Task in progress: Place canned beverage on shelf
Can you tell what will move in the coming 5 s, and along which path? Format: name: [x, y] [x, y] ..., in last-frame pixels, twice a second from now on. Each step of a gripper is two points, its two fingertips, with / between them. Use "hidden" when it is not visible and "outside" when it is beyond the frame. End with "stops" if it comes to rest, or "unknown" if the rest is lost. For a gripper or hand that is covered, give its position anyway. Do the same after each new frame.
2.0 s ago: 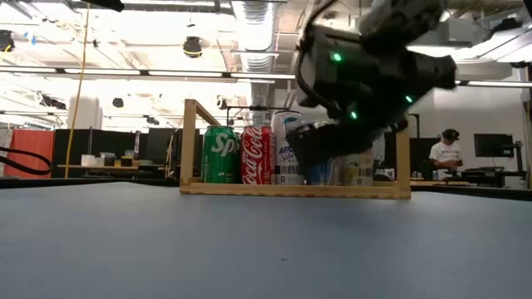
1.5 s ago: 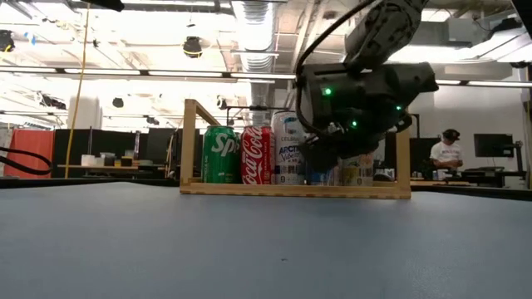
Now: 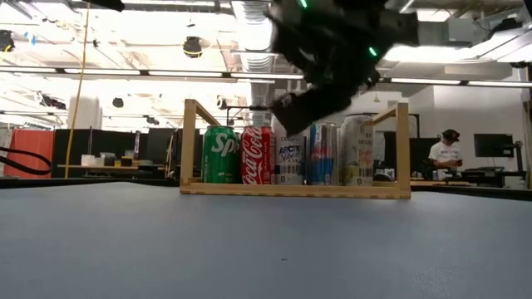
right gripper: [288, 119]/[327, 111] [274, 109]/[309, 99] [269, 120]/[310, 112] [316, 109]/[344, 93] [308, 106]/[318, 94] [311, 139]/[318, 134] [315, 164]/[321, 165] [323, 163]/[330, 165] [321, 163]/[328, 165] [319, 164]/[326, 167] [315, 164]/[325, 168]

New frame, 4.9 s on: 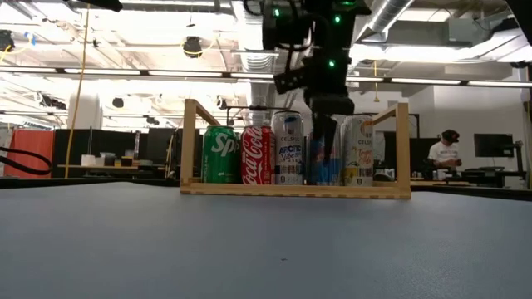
right gripper: [316, 163]/[326, 166] [314, 169]/[322, 174] [312, 176]/[318, 182] [313, 181]/[319, 188] [318, 182]/[324, 189] [313, 181]/[319, 188] [318, 180]/[324, 186] [327, 179]/[335, 184] [318, 141]/[329, 142] [303, 66]/[321, 59] outside

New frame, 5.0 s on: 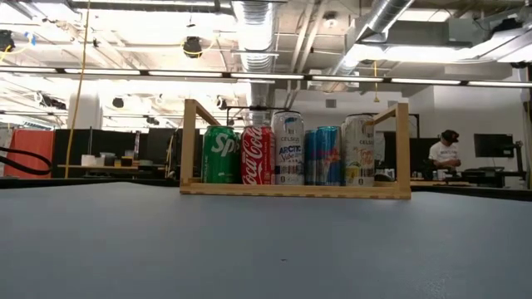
right gripper: outside outside outside outside [432, 38]/[459, 0] [422, 79]/[444, 41] [420, 79]/[443, 44] [421, 77]/[447, 45] stops
left gripper: outside outside outside outside outside [85, 33]/[52, 17] [93, 55]/[62, 39] [104, 55]/[71, 44] stops

